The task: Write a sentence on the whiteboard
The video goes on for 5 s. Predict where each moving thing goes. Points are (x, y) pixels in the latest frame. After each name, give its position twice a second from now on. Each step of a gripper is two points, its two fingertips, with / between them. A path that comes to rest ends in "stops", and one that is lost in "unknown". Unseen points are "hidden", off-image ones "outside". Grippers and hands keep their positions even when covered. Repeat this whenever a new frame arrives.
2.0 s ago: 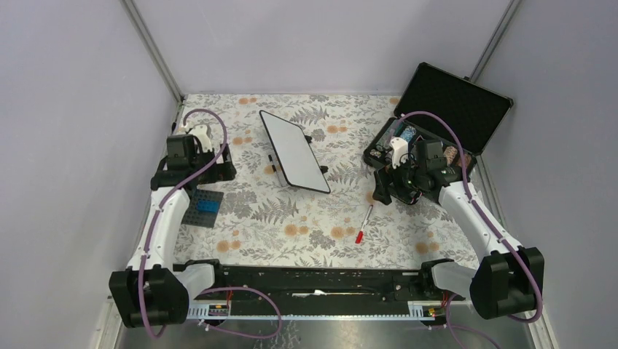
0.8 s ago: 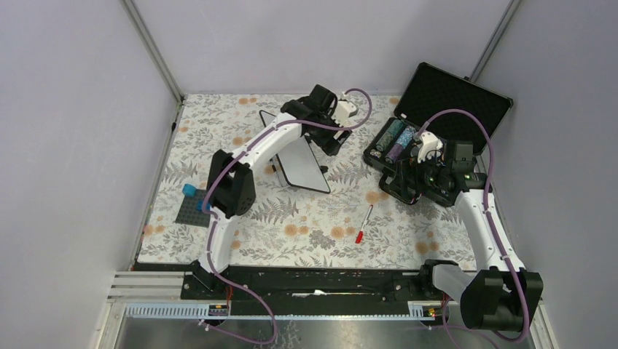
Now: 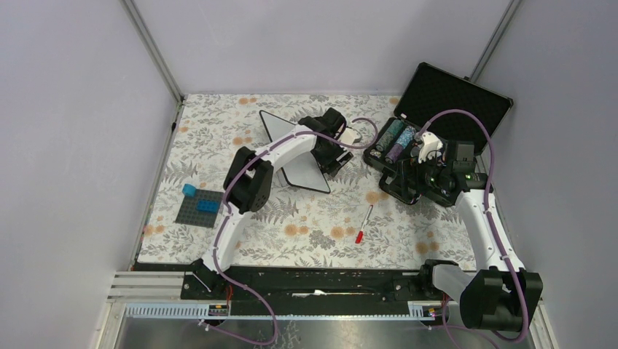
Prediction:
black-framed whiteboard: (295, 151) (295, 154) (286, 166) (279, 173) stops
white marker pen: (366, 220) (366, 220) (366, 220) (366, 220) (366, 220) (366, 220) (365, 220) (356, 218) (347, 216) (342, 218) (341, 228)
red marker cap: (359, 237) (359, 237) (359, 237) (359, 237) (359, 237) (359, 237) (357, 235) (344, 223) (330, 211) (323, 204) hidden
robot's left gripper: (323, 163)/(334, 176) (324, 177)/(330, 186) (311, 199)/(314, 209) (295, 214)/(296, 226) (296, 212)/(299, 236) (308, 181)/(316, 206) (294, 168)/(307, 188) (284, 159)/(300, 174) (276, 155)/(291, 176) (303, 191)/(301, 222) (316, 214)/(311, 231)
robot's right gripper: (390, 186)/(411, 178) (390, 186)/(411, 178) (389, 187)/(410, 179) (388, 192)/(407, 181) (374, 204)/(388, 186) (371, 218)/(372, 192) (371, 233)/(362, 210) (365, 219)/(364, 216) (354, 213)/(354, 213) (339, 217)/(339, 217) (337, 227)/(337, 227)

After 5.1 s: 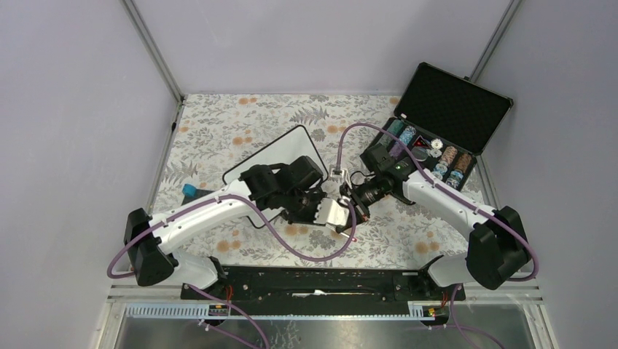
white marker pen: (341, 230) (334, 199) (331, 175) (334, 176) (336, 180) (337, 184) (337, 186) (338, 186) (368, 160) (380, 163) (380, 170)
red marker cap: hidden (311, 199) (309, 180) (311, 181) (314, 185) (314, 190) (315, 191) (317, 190) (311, 203) (317, 227) (319, 234)
robot's left gripper: (315, 219)/(314, 223) (305, 199)/(306, 202) (312, 186)/(312, 189) (314, 187)/(314, 189) (316, 192)/(316, 195) (316, 195)/(316, 198) (313, 191)/(315, 200) (317, 195)/(317, 197) (310, 207)/(311, 209) (316, 232)/(317, 234) (317, 235)/(317, 239)
robot's right gripper: (336, 230)/(336, 230) (338, 206)/(340, 195) (332, 178)/(332, 175) (331, 178)/(331, 177) (328, 184)/(329, 181) (328, 186)/(328, 185) (328, 188)/(329, 188) (331, 187)/(332, 186) (367, 159)/(368, 159) (379, 163)/(380, 163) (380, 171)/(381, 171)

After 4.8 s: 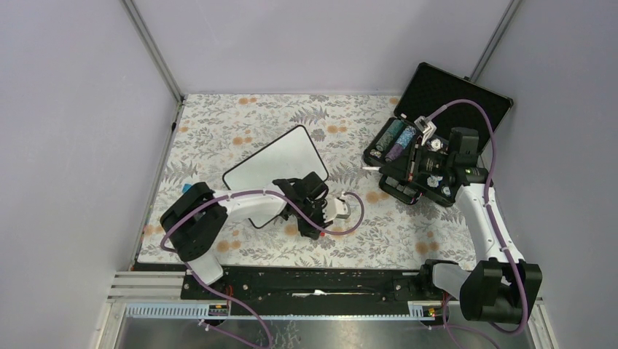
black-framed whiteboard: (275, 176) (275, 176) (275, 176) (275, 176) (275, 176) (277, 177) (287, 179) (297, 181) stops
white marker pen: (380, 170) (381, 172) (380, 172) (391, 156) (407, 150) (406, 151) (409, 152) (412, 153) (412, 153) (404, 146) (371, 151)
robot's left gripper: (317, 236)/(317, 238) (317, 231)/(318, 241) (316, 216)/(319, 234) (315, 178)/(313, 199) (332, 189)/(322, 203) (325, 188)/(316, 197) (320, 191)/(317, 194) (338, 202)/(335, 204) (353, 203)/(341, 212) (361, 197)/(343, 221) (275, 135)/(292, 159)
robot's right gripper: (380, 169)/(381, 169) (381, 171)/(381, 171) (379, 172)/(380, 171) (384, 156)/(385, 156) (407, 149)/(408, 149) (406, 151)/(406, 151) (407, 152)/(408, 152) (410, 153)/(411, 153) (412, 153)/(413, 153) (412, 147)/(413, 147) (373, 149)/(374, 149)

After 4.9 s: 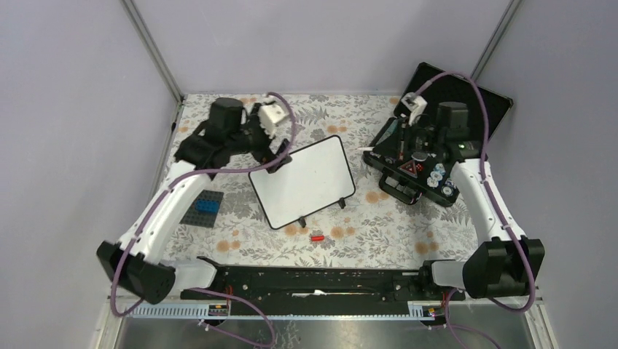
black-framed whiteboard: (301, 181) (301, 181) (301, 181) (306, 181) (310, 179) stops
white marker pen: (377, 148) (330, 169) (306, 173) (302, 176) (303, 178) (302, 178) (298, 171) (292, 168) stops
robot's left gripper: (276, 135)/(293, 159) (234, 149)/(255, 152) (252, 164)/(259, 166) (270, 173)/(271, 173) (278, 171)/(278, 171) (279, 167)/(279, 168) (260, 158)/(266, 161) (261, 159)/(266, 161) (263, 161)/(266, 162) stops
robot's right gripper: (374, 149)/(375, 148) (329, 171)/(330, 169) (301, 172)/(302, 170) (302, 175)/(302, 173) (303, 176)/(304, 175) (303, 180)/(303, 179) (301, 174)/(302, 172) (289, 167)/(290, 166) (282, 166)/(283, 165) stops

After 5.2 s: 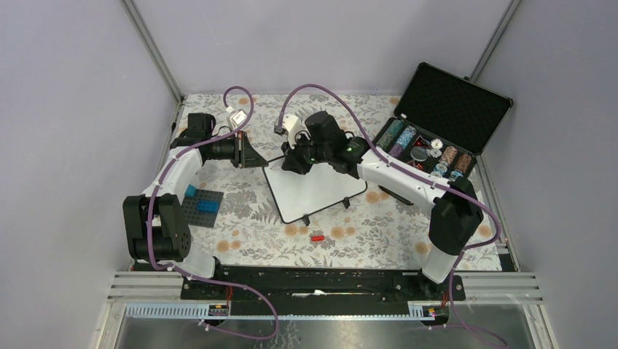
white marker pen: (288, 169) (290, 168) (293, 168) (294, 168) (294, 168) (294, 172) stops
robot's right gripper: (283, 166)/(284, 165) (290, 173)/(291, 171) (290, 170)/(291, 168) (291, 164)/(292, 162) (290, 165)/(291, 163) (289, 174)/(289, 172) (289, 176)/(290, 174) (292, 182)/(293, 181) (297, 171)/(298, 170) (294, 171)/(295, 170) (291, 174)/(292, 172)

